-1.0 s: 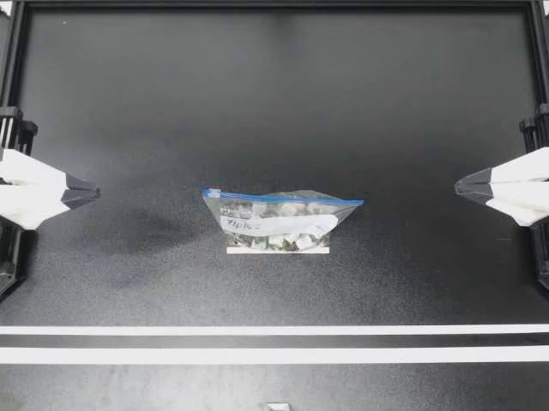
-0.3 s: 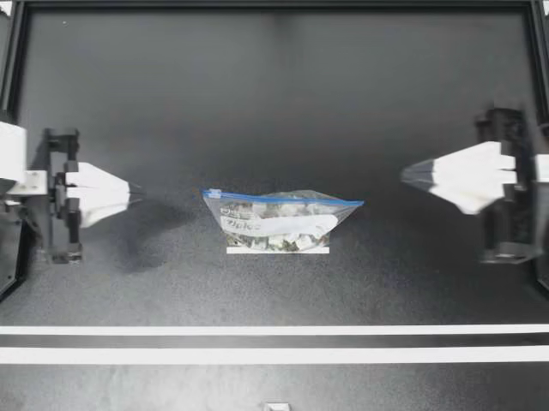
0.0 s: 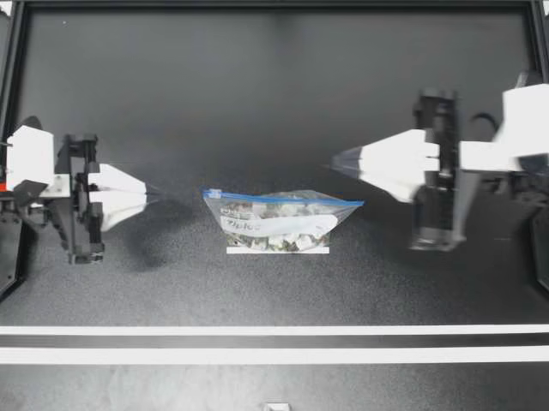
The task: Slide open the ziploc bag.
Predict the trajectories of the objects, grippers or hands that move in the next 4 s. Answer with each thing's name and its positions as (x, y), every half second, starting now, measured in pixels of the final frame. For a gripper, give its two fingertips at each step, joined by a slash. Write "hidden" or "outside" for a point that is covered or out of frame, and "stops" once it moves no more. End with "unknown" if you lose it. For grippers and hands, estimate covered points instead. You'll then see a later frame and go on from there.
robot's left gripper: (153, 183)/(154, 190) (186, 165)/(192, 205) (204, 175)/(207, 210) (208, 196)/(208, 196) (208, 196)/(208, 196) (208, 193)/(208, 193) (201, 189)/(201, 189) (199, 190)/(199, 190) (196, 191)/(196, 191)
robot's right gripper: (352, 159)/(352, 159) (259, 166)/(263, 129) (227, 188)/(231, 145) (226, 215)/(229, 162) (222, 219)/(225, 169) (230, 201)/(230, 189) (269, 200)/(269, 193) (333, 194)/(333, 187) (358, 191)/(359, 184)

